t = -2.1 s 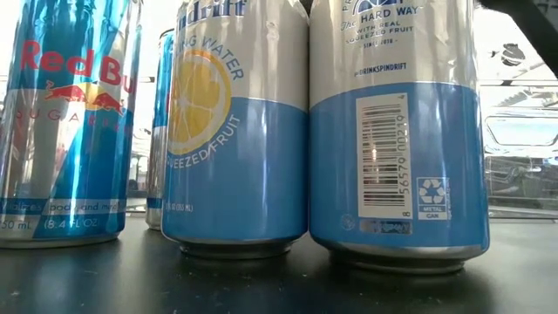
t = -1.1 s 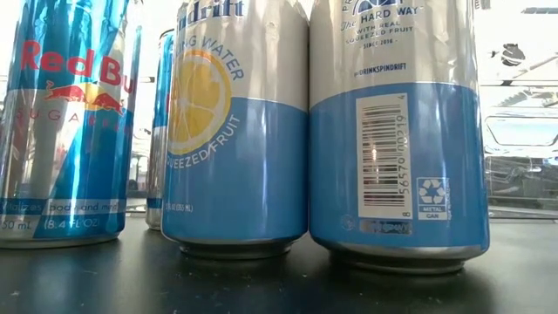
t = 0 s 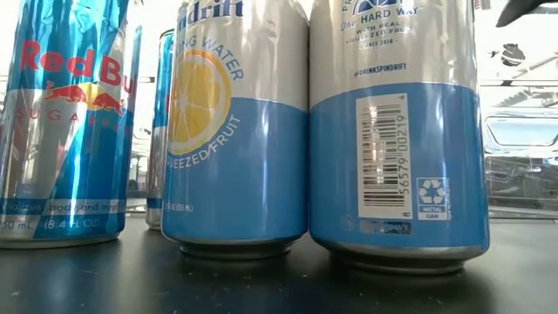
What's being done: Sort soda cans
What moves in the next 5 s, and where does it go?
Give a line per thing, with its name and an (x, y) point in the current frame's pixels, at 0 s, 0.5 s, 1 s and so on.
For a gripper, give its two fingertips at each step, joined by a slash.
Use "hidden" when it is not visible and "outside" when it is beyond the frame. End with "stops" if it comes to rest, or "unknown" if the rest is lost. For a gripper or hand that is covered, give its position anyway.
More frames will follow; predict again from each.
black gripper: (497, 26)/(504, 24) (494, 32)/(504, 32) (491, 28)/(501, 28) (490, 27)/(500, 27) (490, 26)/(500, 27) (489, 26)/(500, 27) (487, 26)/(498, 27) (484, 26)/(494, 27) (472, 27)/(481, 28) (471, 33)/(479, 35) (471, 53)/(480, 54)

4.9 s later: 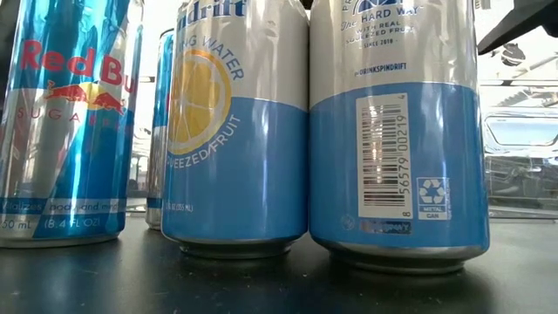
black gripper: (471, 52)/(480, 54) (471, 53)/(480, 55) (470, 52)/(479, 54) (468, 49)/(477, 50) (463, 47)/(472, 48) (459, 44)/(468, 45) (447, 30)/(459, 33) (440, 22)/(453, 26) outside outside outside

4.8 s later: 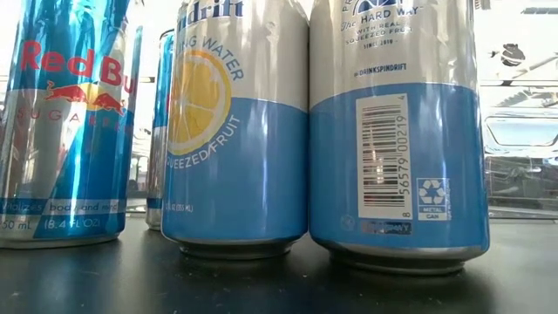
black gripper: outside outside outside outside outside outside outside (417, 62)/(443, 74) (410, 97)/(439, 107) (404, 120)/(434, 129) (401, 123)/(436, 132)

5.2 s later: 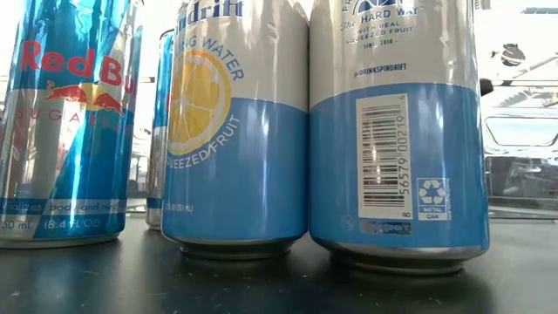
black gripper: (401, 122)/(440, 131) (401, 121)/(444, 129) (418, 104)/(466, 116) (436, 66)/(476, 80) (453, 35)/(492, 57) outside outside outside outside outside outside

